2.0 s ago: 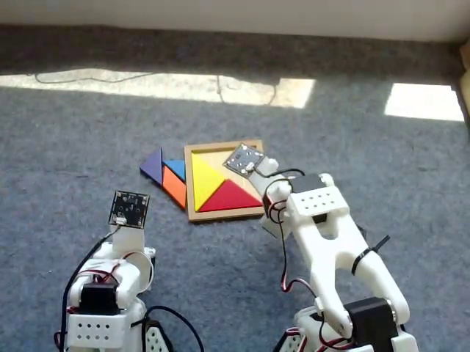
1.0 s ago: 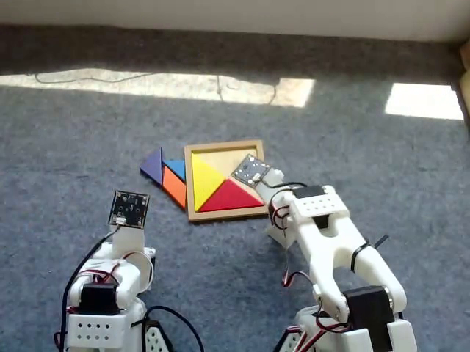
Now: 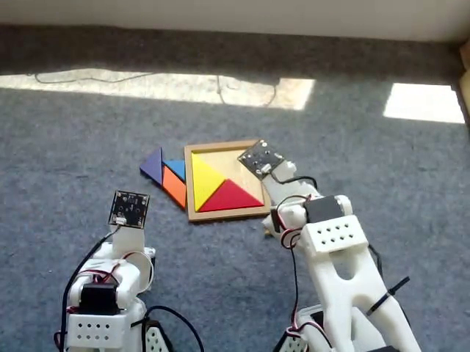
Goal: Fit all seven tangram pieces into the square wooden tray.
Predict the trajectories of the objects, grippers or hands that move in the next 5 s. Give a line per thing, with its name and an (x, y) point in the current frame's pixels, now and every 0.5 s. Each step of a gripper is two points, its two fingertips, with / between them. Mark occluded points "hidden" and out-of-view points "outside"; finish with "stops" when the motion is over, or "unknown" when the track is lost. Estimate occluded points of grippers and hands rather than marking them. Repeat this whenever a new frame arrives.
small brown triangle: (281, 228) hidden hidden hidden hidden hidden hidden hidden (232, 164) (232, 164) (219, 156)
right gripper: (278, 232)/(295, 217) (267, 242)/(283, 224) (264, 236)/(277, 221) (263, 223)/(275, 210) (263, 205)/(276, 195) (255, 184)/(270, 180) (239, 158)/(254, 166) (231, 160)/(246, 169) (240, 162)/(261, 168) (251, 172)/(266, 174) (228, 170)/(239, 170)

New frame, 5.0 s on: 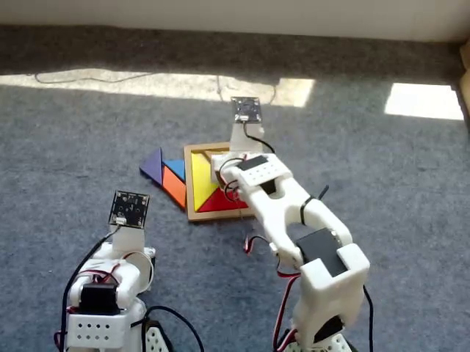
small brown triangle: (219, 156) (214, 155) (208, 155) stops
green square: hidden hidden (308, 203) (308, 203) (308, 203) (308, 203) (306, 205) (309, 206) (299, 196) (263, 180) (234, 168)
right gripper: (228, 170)/(239, 170) (226, 164)/(238, 164) (222, 166)/(234, 166) (223, 170)/(240, 166) (260, 184)/(287, 187) (289, 195)/(325, 205) (291, 195)/(324, 210) (293, 201)/(321, 212) (285, 189)/(313, 201) (248, 176)/(277, 183) (219, 166)/(248, 169)

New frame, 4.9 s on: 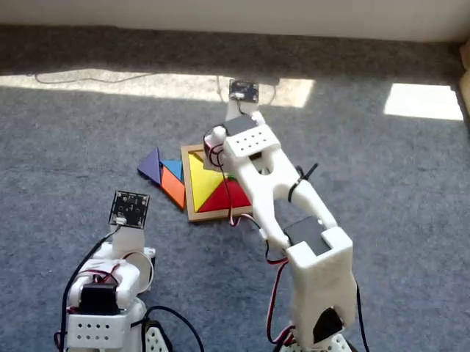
right gripper: (219, 166)/(248, 169) (217, 168)/(248, 169) (216, 170)/(247, 168) (215, 171)/(248, 167) (220, 166)/(252, 164) (225, 160)/(256, 161) (213, 170)/(244, 165) (213, 155)/(246, 152) (242, 175)/(269, 175) (303, 232)/(322, 235) (312, 257)/(323, 260)

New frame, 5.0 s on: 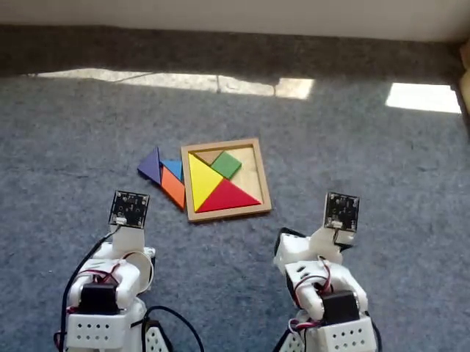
orange parallelogram: (173, 187) (173, 187) (173, 187) (173, 187) (173, 187) (173, 187) (173, 187) (166, 185) (158, 183) (151, 182) (152, 185)
purple triangle: (151, 166) (151, 166) (151, 166) (151, 166) (151, 166) (151, 166) (151, 166) hidden hidden (143, 161) hidden
left gripper: (131, 254)/(140, 254) (131, 254)/(140, 254) (123, 250)/(132, 251) (111, 237)/(124, 240) (104, 191)/(150, 198) (119, 164)/(163, 168) (134, 163)/(176, 167) (136, 173)/(174, 179) (134, 181)/(169, 187) (132, 182)/(162, 187) (141, 179)/(162, 184)
right gripper: (312, 257)/(323, 260) (318, 257)/(328, 260) (320, 257)/(330, 260) stops

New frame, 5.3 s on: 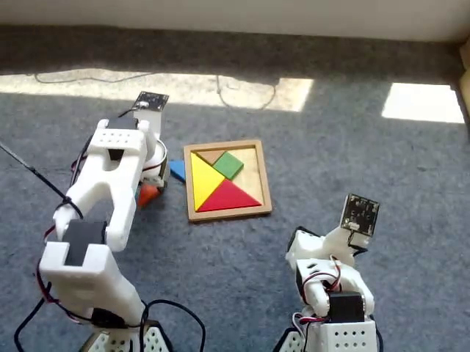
orange parallelogram: (152, 186) (176, 176) hidden hidden hidden (228, 202) (225, 229) (224, 230) (224, 232) (222, 237) (220, 241)
left gripper: (144, 180)/(163, 186) (167, 171)/(180, 183) (192, 177)/(200, 191) (214, 185)/(218, 199) (215, 186)/(224, 199) (218, 195)/(230, 208) (220, 207)/(234, 224) (219, 217)/(233, 233) (218, 224)/(233, 239) stops

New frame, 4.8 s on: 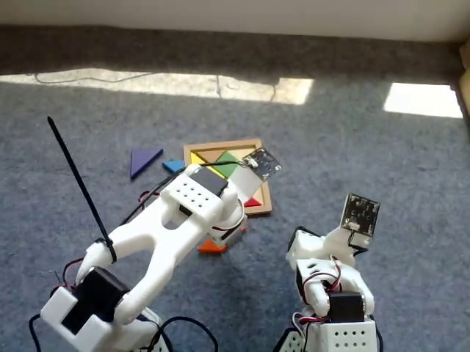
orange parallelogram: (222, 240) (218, 242) (216, 243) hidden hidden (248, 168) (251, 165) (254, 164) (256, 162) (254, 163) (248, 166)
left gripper: (217, 223)/(235, 241) (214, 229)/(230, 243) (215, 226)/(228, 236) (225, 200)/(233, 205) (236, 173)/(245, 175) (243, 169)/(252, 169) (246, 166)/(255, 166) (249, 165)/(258, 165) (246, 166)/(257, 167) (238, 165)/(252, 166) (231, 163)/(247, 163)

